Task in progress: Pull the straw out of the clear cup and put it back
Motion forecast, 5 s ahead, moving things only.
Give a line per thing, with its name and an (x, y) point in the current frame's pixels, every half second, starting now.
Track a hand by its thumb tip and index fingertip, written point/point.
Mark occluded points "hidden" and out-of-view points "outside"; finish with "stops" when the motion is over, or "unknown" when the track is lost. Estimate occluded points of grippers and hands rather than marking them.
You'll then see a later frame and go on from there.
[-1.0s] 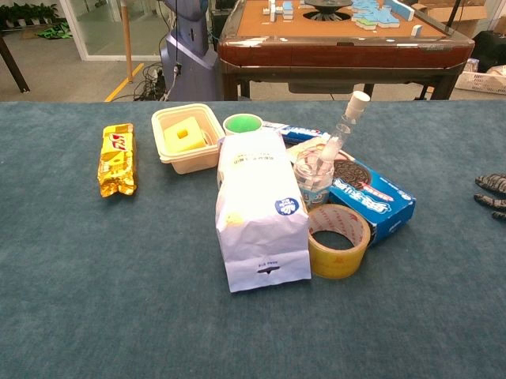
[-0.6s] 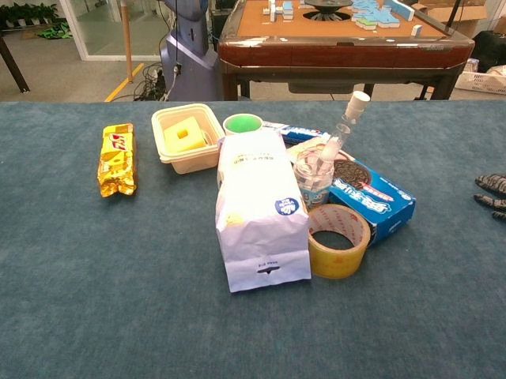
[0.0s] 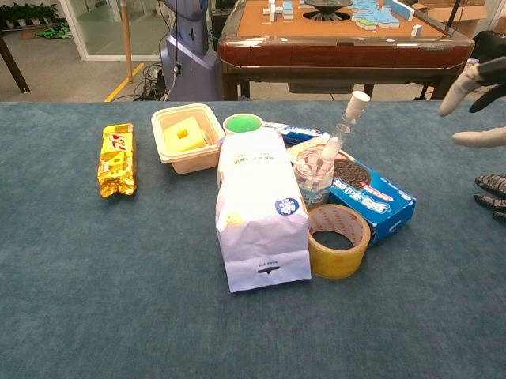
clear tube with white cap: (334, 147) (334, 147) (316, 143) (298, 148) (302, 149) (302, 149) (302, 149) (302, 149) (311, 127) (355, 69) (409, 54)
right robot hand: (453, 138)/(442, 114) (372, 144)/(368, 123) (327, 136)/(327, 116) (302, 137)/(303, 115) (309, 150)/(312, 132) (301, 161)/(304, 139) (299, 161)/(303, 140) (299, 160)/(303, 141) (310, 140)/(314, 121) (353, 74)/(358, 51) (409, 56)/(412, 33)

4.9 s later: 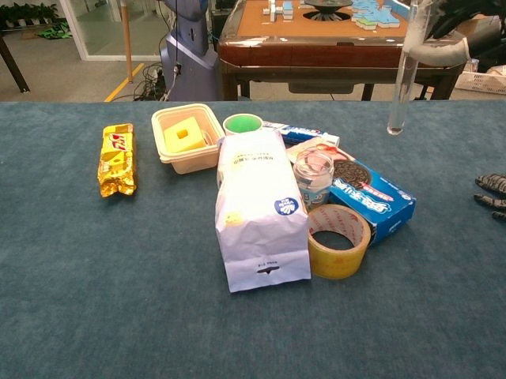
clear tube with white cap: (411, 50) (403, 69) (414, 75) (430, 75) (429, 74) (440, 76) (425, 69) (378, 60) (335, 80) (322, 118) (328, 140)
right robot hand: (410, 52)/(414, 28) (403, 73)/(407, 49) (412, 84)/(417, 60) (427, 86)/(431, 62) (429, 82)/(432, 59) (440, 88)/(442, 64) (426, 77)/(428, 54) (380, 64)/(381, 44) (335, 87)/(338, 67) (321, 126)/(324, 107) (331, 144)/(324, 130)

